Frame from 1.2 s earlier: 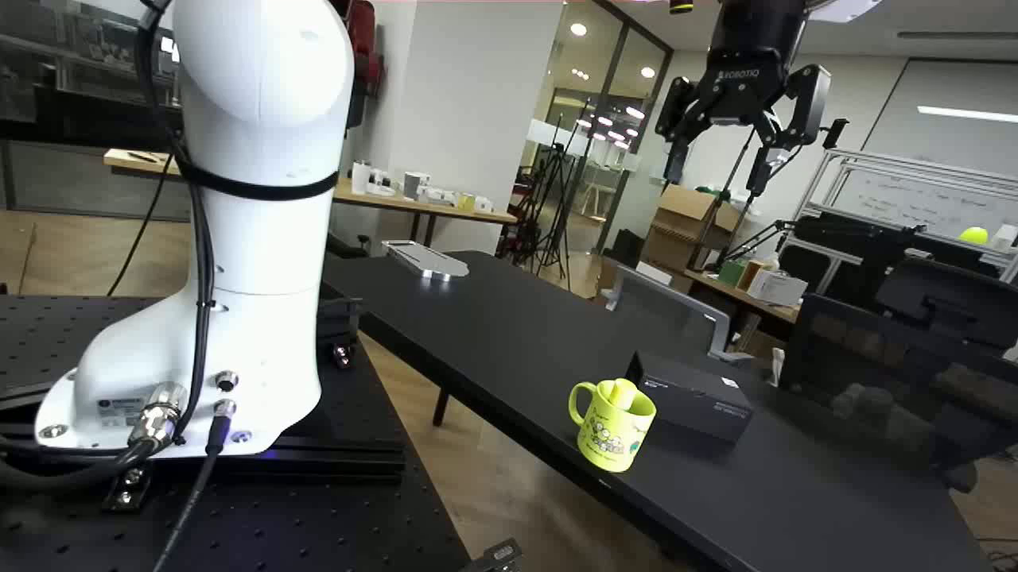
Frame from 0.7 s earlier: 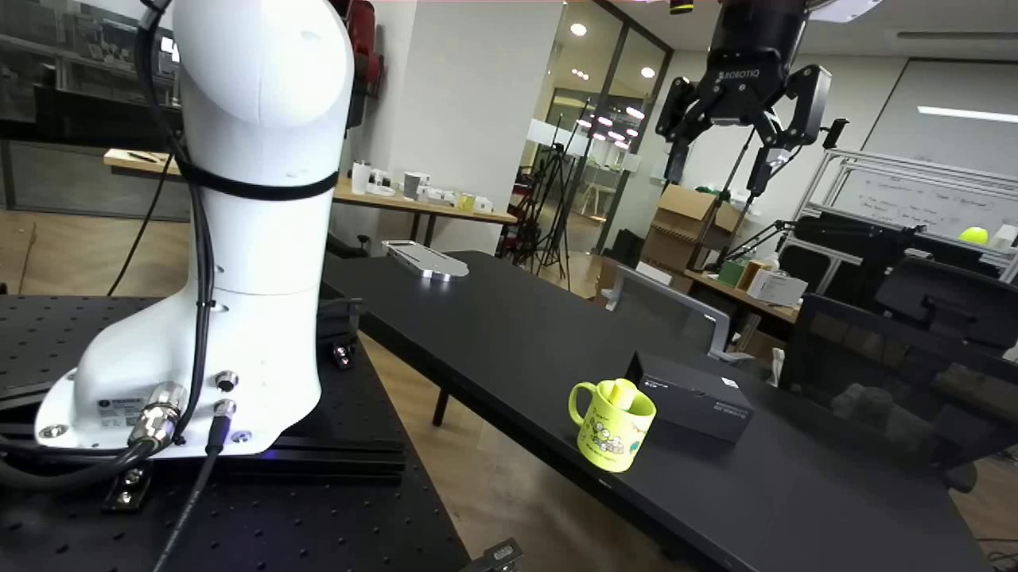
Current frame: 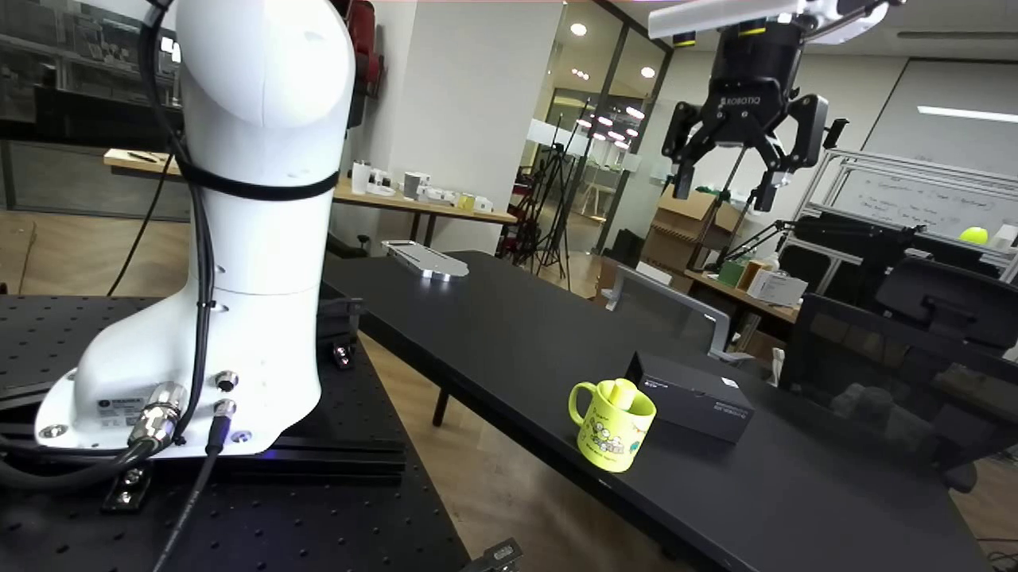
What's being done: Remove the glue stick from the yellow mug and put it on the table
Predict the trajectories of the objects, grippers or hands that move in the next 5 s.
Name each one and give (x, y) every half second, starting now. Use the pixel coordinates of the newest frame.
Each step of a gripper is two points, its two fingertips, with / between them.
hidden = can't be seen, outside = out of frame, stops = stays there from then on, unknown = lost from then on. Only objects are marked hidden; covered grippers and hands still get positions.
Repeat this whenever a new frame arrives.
yellow and green glue stick: (614, 418) (614, 418) (614, 418) (614, 418) (614, 418) (614, 418) (613, 418) (617, 399) (625, 368) (631, 332) (608, 291)
gripper: (762, 209)/(686, 199) (738, 303)/(671, 282) (715, 354)/(651, 328) (707, 360)/(645, 332) (681, 388)/(626, 356) (660, 406)/(608, 373) (645, 409)/(609, 386) (633, 404)/(614, 392) (642, 371)/(624, 361) (644, 318)/(625, 311) (619, 272)/(600, 268)

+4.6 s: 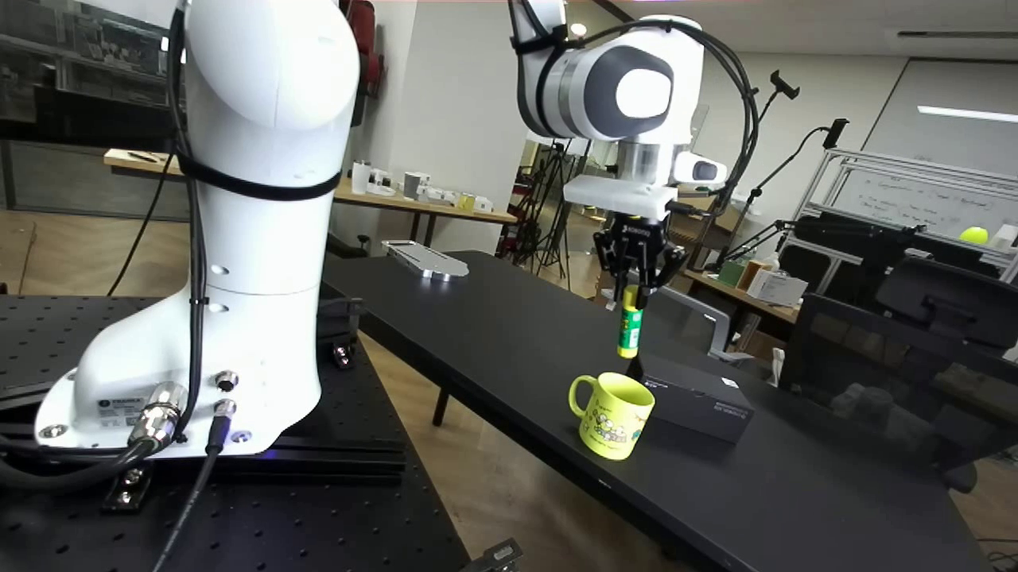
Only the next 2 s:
yellow and green glue stick: (630, 321) (602, 286) (565, 288) (531, 311) (498, 334)
gripper: (642, 308)/(624, 301) (612, 267)/(593, 264) (576, 269)/(558, 266) (530, 301)/(514, 296) (515, 320)/(499, 313)

